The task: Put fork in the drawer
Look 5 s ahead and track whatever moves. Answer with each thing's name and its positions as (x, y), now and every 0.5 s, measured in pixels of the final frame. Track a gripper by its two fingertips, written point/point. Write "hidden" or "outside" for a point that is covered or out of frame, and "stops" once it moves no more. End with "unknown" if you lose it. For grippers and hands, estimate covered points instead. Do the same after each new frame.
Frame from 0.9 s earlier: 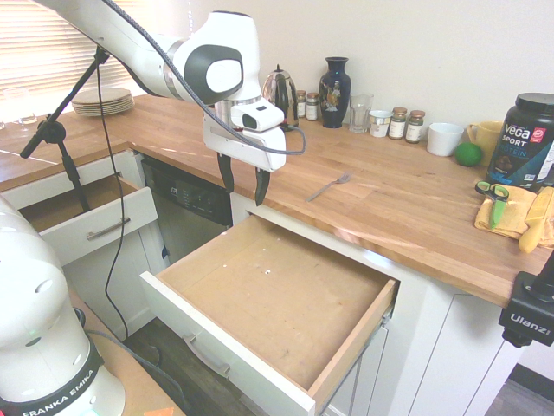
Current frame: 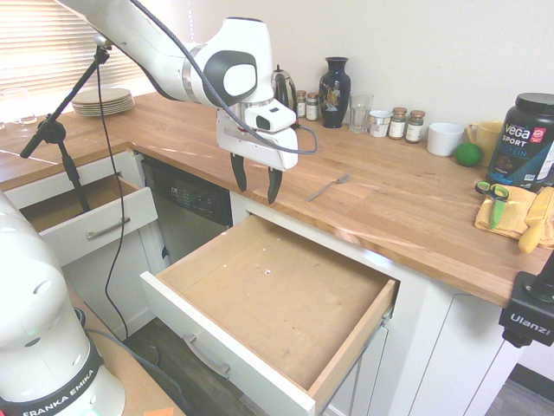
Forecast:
gripper: (274, 199)/(248, 188) (296, 191)/(271, 180) (323, 188)/(299, 178) (342, 184)/(318, 175) (347, 183)/(323, 174) (344, 185)/(321, 176) (344, 185)/(321, 176) (340, 183)/(327, 178) (335, 181)/(330, 180) (335, 180)/(335, 180) (340, 178)/(340, 178)

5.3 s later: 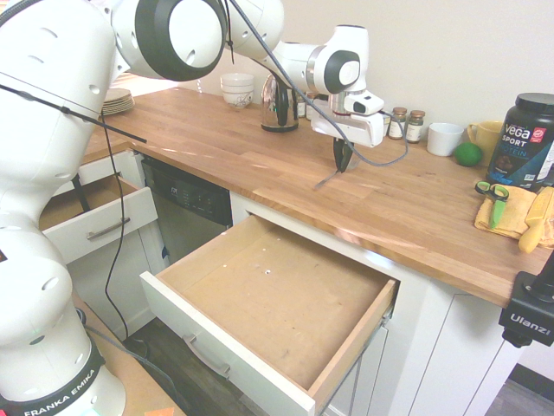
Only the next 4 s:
silver fork: (338, 173) (332, 159) (302, 190) (271, 222) (260, 248) (262, 271) (264, 279) (266, 283) (267, 285)
gripper: (343, 168)/(343, 168) (337, 155)/(337, 155) (311, 171)/(311, 171) (273, 216)/(273, 216) (267, 243)/(267, 243) (268, 266)/(268, 266) (272, 277)/(272, 277) stops

